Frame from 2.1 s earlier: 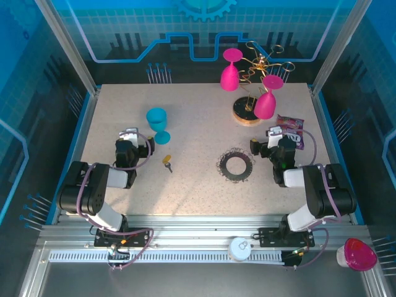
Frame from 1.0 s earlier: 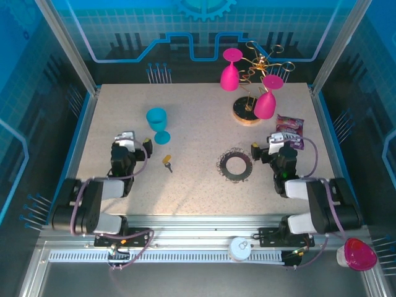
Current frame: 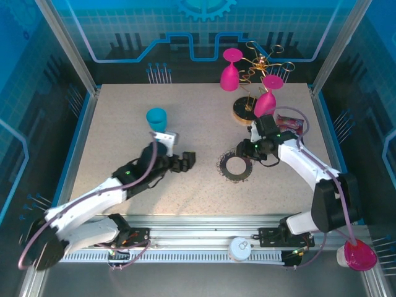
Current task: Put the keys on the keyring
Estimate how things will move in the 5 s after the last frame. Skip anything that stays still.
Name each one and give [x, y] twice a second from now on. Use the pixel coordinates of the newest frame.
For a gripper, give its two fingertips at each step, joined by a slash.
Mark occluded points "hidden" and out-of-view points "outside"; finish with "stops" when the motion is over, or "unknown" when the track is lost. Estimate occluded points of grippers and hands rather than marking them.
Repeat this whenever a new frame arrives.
metal disc with keyrings: [236, 165] [236, 165] [236, 165] [235, 165] [234, 164] [233, 162] [231, 160] [220, 162] [215, 167] [213, 172] [212, 177]
robot's left gripper: [172, 149]/[192, 153] [207, 146]/[226, 149] [208, 148]/[227, 150] [209, 147]/[227, 149] [209, 146]/[227, 149] [204, 145]/[223, 147] [193, 131]/[209, 137] [207, 145]/[212, 155] [204, 146]/[208, 154] [206, 158]/[207, 165] [207, 167]/[207, 172]
robot's right gripper: [238, 153]/[245, 155] [254, 157]/[260, 159] [251, 162]/[256, 163] [251, 162]/[254, 162] [251, 162]/[253, 162] [251, 161]/[251, 161] [240, 154]/[241, 154] [226, 152]/[227, 152] [219, 158]/[219, 158] [214, 165]/[214, 165] [211, 165]/[211, 165]

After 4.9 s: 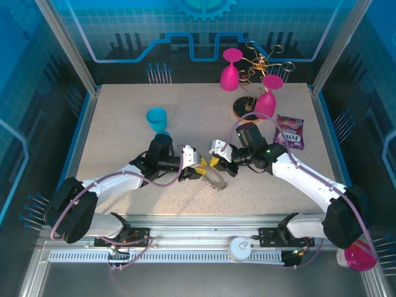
metal disc with keyrings: [212, 176] [211, 178] [214, 179] [209, 177] [205, 180] [204, 179] [203, 179] [203, 181] [203, 180] [201, 179] [195, 177]
robot's left gripper: [207, 166]/[207, 172] [208, 165]/[209, 171] [208, 168]/[208, 168] [205, 167]/[205, 167] [200, 172]/[200, 172] [200, 170]/[200, 170] [199, 170]/[199, 170] [199, 171]/[199, 171] [199, 171]/[199, 171] [195, 163]/[197, 172] [188, 171]/[190, 174]
robot's right gripper: [211, 165]/[211, 164] [209, 168]/[209, 167] [209, 167]/[209, 167] [218, 166]/[219, 160] [210, 172]/[210, 166] [203, 172]/[203, 168] [202, 171]/[202, 167] [205, 175]/[205, 172] [203, 172]/[203, 170] [202, 170]/[202, 170] [197, 169]/[197, 169]

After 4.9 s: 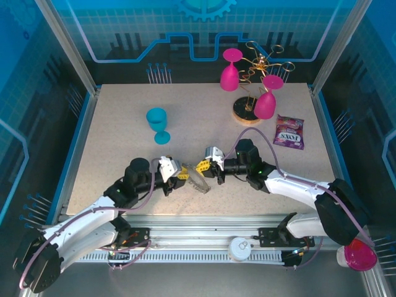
metal disc with keyrings: [196, 178] [193, 177] [192, 177] [195, 181] [196, 178] [189, 181] [189, 179] [189, 177] [189, 175] [188, 173] [187, 171]
robot's left gripper: [187, 171]/[189, 175] [190, 169]/[192, 172] [190, 168]/[192, 172] [191, 167]/[193, 171] [192, 170]/[192, 171] [189, 170]/[189, 170] [187, 168]/[188, 168] [187, 167]/[187, 167] [184, 157]/[185, 157] [180, 158]/[180, 158] [181, 161]/[181, 161]
robot's right gripper: [197, 169]/[197, 169] [196, 171]/[196, 171] [196, 171]/[196, 170] [196, 171]/[196, 171] [197, 171]/[198, 164] [198, 180]/[199, 170] [199, 180]/[202, 170] [196, 182]/[197, 178] [193, 171]/[193, 170] [196, 168]/[196, 168] [193, 176]/[195, 171]

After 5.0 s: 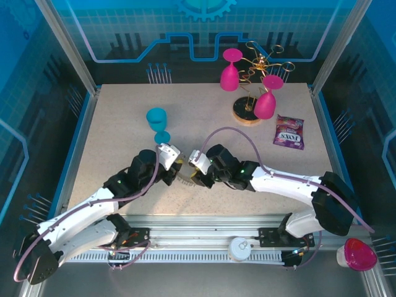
metal disc with keyrings: [187, 171] [188, 176] [189, 180] [190, 184] [188, 184] [187, 185] [187, 185] [187, 186] [187, 186] [187, 185] [190, 178]
robot's left gripper: [181, 161]/[181, 161] [181, 163]/[181, 163] [186, 171]/[186, 172] [187, 172]/[187, 173] [186, 166]/[187, 167] [181, 166]/[187, 170] [182, 177]/[188, 176] [188, 182]/[192, 178] [190, 182]/[193, 179] [184, 182]/[187, 178] [183, 188]/[194, 193]
robot's right gripper: [192, 176]/[195, 171] [200, 168]/[202, 161] [197, 169]/[197, 163] [195, 175]/[195, 167] [196, 174]/[196, 168] [197, 174]/[197, 174] [197, 175]/[197, 175] [195, 176]/[195, 176] [193, 174]/[193, 174] [194, 173]/[194, 173] [192, 167]/[192, 167]

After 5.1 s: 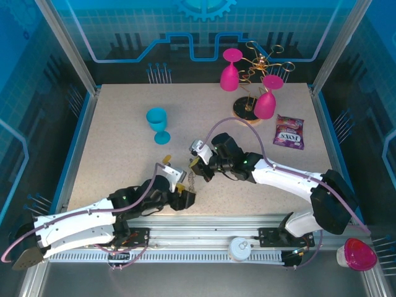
metal disc with keyrings: [191, 176] [191, 176] [196, 175] [200, 175] [202, 178] [201, 179] [200, 180] [200, 182] [200, 186] stops
robot's left gripper: [184, 188]/[195, 194] [186, 182]/[194, 187] [183, 183]/[191, 191] [175, 164]/[181, 170] [192, 167]/[195, 172] [196, 169]/[197, 172] [196, 171]/[196, 171] [195, 173]/[195, 173] [193, 168]/[195, 174] [195, 172]/[197, 179] [197, 177]/[197, 177]
robot's right gripper: [191, 167]/[191, 167] [190, 167]/[190, 167] [192, 168]/[192, 168] [198, 166]/[198, 165] [198, 168]/[198, 168] [198, 170]/[198, 170] [198, 170]/[198, 170] [201, 174]/[201, 174] [202, 176]/[202, 176] stops

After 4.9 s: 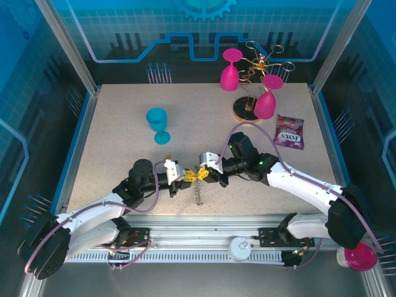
robot's left gripper: [197, 176]/[197, 178] [197, 174]/[197, 174] [196, 175]/[196, 175] [195, 178]/[195, 179] [193, 174]/[194, 179] [191, 171]/[194, 179] [195, 174]/[196, 179] [195, 177]/[196, 178] [195, 177]/[195, 177] [194, 180]/[194, 180] [194, 181]/[194, 181]
robot's right gripper: [199, 177]/[199, 177] [207, 175]/[208, 167] [202, 177]/[202, 171] [198, 180]/[198, 177] [197, 178]/[197, 177] [199, 177]/[199, 176] [198, 178]/[198, 177] [198, 177]/[198, 177] [198, 177]/[198, 177] [199, 180]/[198, 178] [198, 181]/[198, 180]

